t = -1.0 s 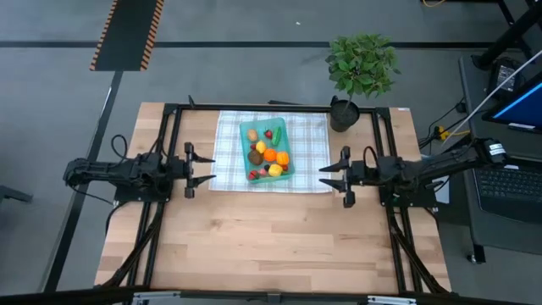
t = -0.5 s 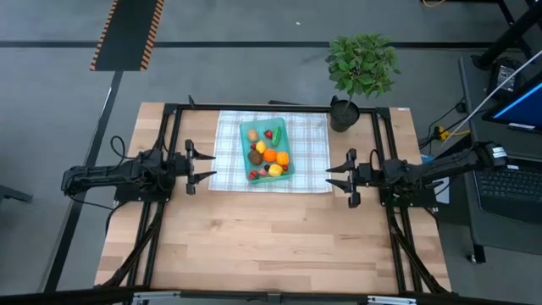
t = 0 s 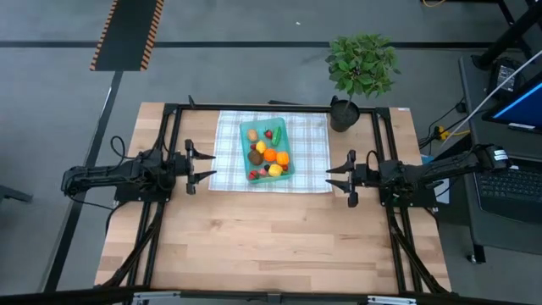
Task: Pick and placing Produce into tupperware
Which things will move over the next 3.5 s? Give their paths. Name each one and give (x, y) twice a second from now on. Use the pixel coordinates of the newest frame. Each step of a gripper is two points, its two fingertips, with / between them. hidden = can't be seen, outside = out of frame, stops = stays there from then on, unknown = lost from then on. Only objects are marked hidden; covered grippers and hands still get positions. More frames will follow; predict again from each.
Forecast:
robot's right gripper: (326, 180)/(326, 172) (326, 181)/(326, 173) (337, 176)/(337, 168) (342, 189)/(340, 180) stops

